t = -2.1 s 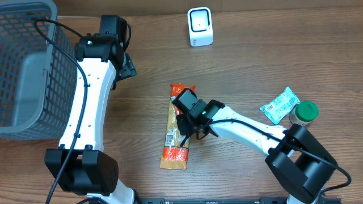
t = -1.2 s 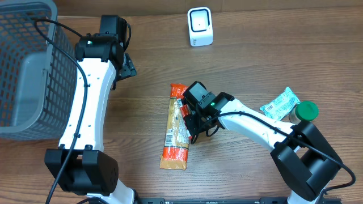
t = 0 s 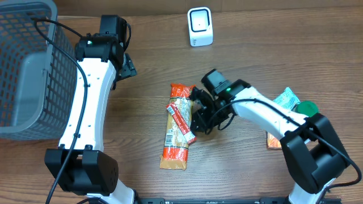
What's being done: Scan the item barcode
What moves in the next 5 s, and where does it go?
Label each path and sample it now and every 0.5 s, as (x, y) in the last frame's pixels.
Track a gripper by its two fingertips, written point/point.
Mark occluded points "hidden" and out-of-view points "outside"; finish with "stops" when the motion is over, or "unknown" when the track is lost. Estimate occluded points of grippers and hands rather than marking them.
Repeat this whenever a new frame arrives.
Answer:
red stick sachet: (181, 123) (181, 123) (181, 123) (181, 123) (181, 123) (185, 119) (192, 108) (199, 97) (206, 77) (213, 31) (209, 24)
robot's right gripper: (192, 131)/(201, 126) (188, 140)/(197, 135) (187, 137)/(196, 132) (189, 137)/(194, 134) (188, 137)/(193, 135) (193, 136)/(193, 136) (201, 135)/(201, 135) (205, 135)/(205, 135) (218, 90)/(218, 90) (221, 53)/(221, 53) (224, 42)/(224, 42)

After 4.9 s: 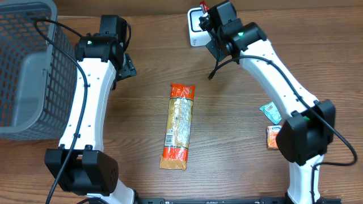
red stick sachet: (209, 24) (206, 22) (202, 20) (204, 22) (208, 24) (212, 25) (212, 30) (211, 31) (210, 32) (210, 29) (212, 22)
robot's right gripper: (222, 43)/(222, 43) (231, 41)/(231, 41) (216, 33)/(216, 33) (217, 35)/(217, 35) (228, 38)/(228, 38) (227, 38)/(227, 38) (226, 48)/(226, 48) (226, 41)/(226, 41) (226, 41)/(226, 41) (226, 44)/(226, 44) (228, 35)/(228, 35)

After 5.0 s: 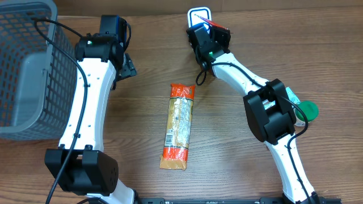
red stick sachet: (212, 22) (214, 29) (210, 31) (214, 26) (247, 60) (260, 99) (256, 106) (249, 108) stops
robot's right gripper: (228, 35)/(228, 35) (228, 39)/(228, 39) (225, 44)/(225, 44) (229, 40)/(229, 40) (265, 81)/(265, 81) (269, 109)/(269, 109) (262, 116)/(280, 113) (225, 103)/(251, 104) (190, 105)/(215, 109) (162, 125)/(180, 123) (158, 137)/(158, 137)

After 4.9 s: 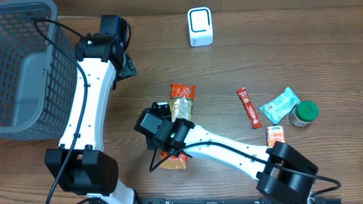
spaghetti packet with orange ends: (178, 126) (190, 124) (202, 121) (211, 117) (211, 117) (211, 117) (211, 117) (210, 116) (209, 116) (209, 116) (210, 111)
robot's right gripper: (158, 135)/(158, 135) (174, 137)/(174, 137) (208, 130)/(210, 130) (220, 116)/(229, 113) (208, 120)/(228, 104) (203, 124)/(219, 107) (203, 123)/(216, 108) (202, 122)/(214, 108) (204, 118)/(210, 111) (198, 120)/(211, 104) (201, 113)/(205, 108)

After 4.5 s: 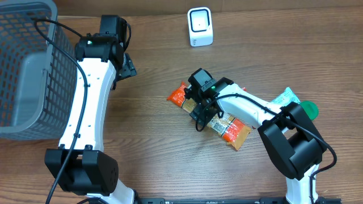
spaghetti packet with orange ends: (209, 116) (210, 111) (212, 106) (214, 101) (215, 69) (216, 38) (202, 15) (193, 4) (186, 13) (182, 13) (187, 9)
robot's right gripper: (198, 120)/(211, 104) (201, 113)/(205, 108) (203, 110)/(205, 108) (208, 96)/(211, 93) (216, 59)/(219, 56) (217, 25)/(221, 22) (195, 20)/(197, 17) outside (182, 10)/(183, 7) (178, 11)/(179, 9) (181, 8)/(182, 6)

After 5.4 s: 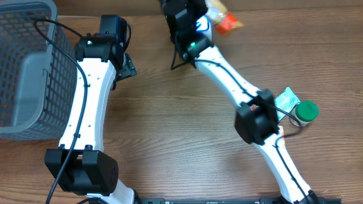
spaghetti packet with orange ends: (204, 5) (234, 59) (245, 83) (246, 97) stops
robot's right gripper: outside (238, 56)/(241, 54) (246, 80)/(249, 79) (237, 89)/(260, 84) (240, 89)/(265, 84) (232, 73)/(259, 71) (225, 59)/(252, 58) (225, 59)/(252, 58) (225, 59)/(252, 58) (204, 51)/(235, 47) (247, 38)/(289, 34)

